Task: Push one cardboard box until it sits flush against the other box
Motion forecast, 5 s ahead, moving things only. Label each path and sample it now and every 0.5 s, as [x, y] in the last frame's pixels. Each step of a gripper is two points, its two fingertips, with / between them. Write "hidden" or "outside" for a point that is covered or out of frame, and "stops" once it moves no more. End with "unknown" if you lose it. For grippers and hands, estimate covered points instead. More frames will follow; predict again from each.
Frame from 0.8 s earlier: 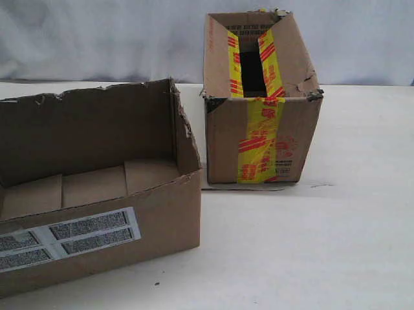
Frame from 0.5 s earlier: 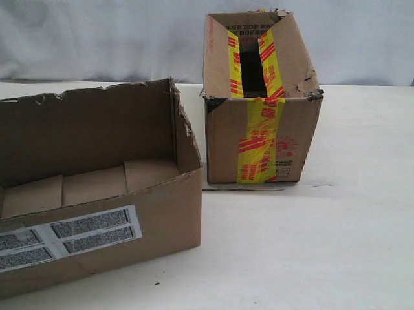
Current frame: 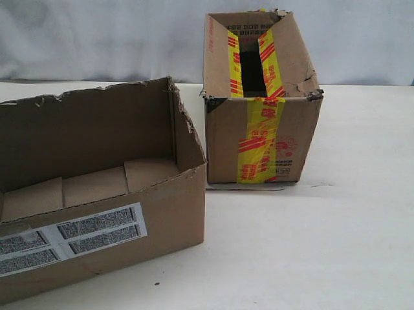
open cardboard box with white labels: [93, 182] [94, 182] [94, 177] [93, 163] [92, 150] [98, 142] [108, 135] [132, 128] [159, 127] [158, 127] [157, 122]
cardboard box with yellow tape: [259, 99] [259, 99] [259, 99] [259, 99] [259, 99] [259, 99] [259, 99] [265, 99] [274, 99] stops
black robot gripper: outside outside outside outside outside outside [28, 97]/[14, 113] [66, 71]/[53, 90] [99, 62]/[86, 81] [93, 83]/[83, 103] [96, 131]/[93, 152]

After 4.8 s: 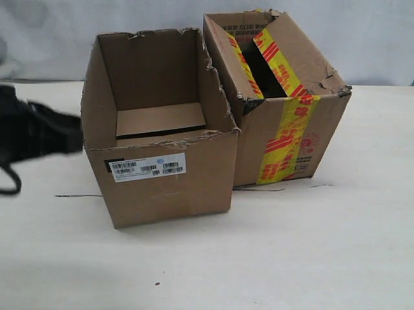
open cardboard box with white labels: [158, 127] [156, 116] [153, 106] [151, 101] stops
black robot gripper: [85, 124]/[83, 146] [112, 142]/[108, 160] [139, 161]/[133, 174] outside outside outside outside outside outside outside outside

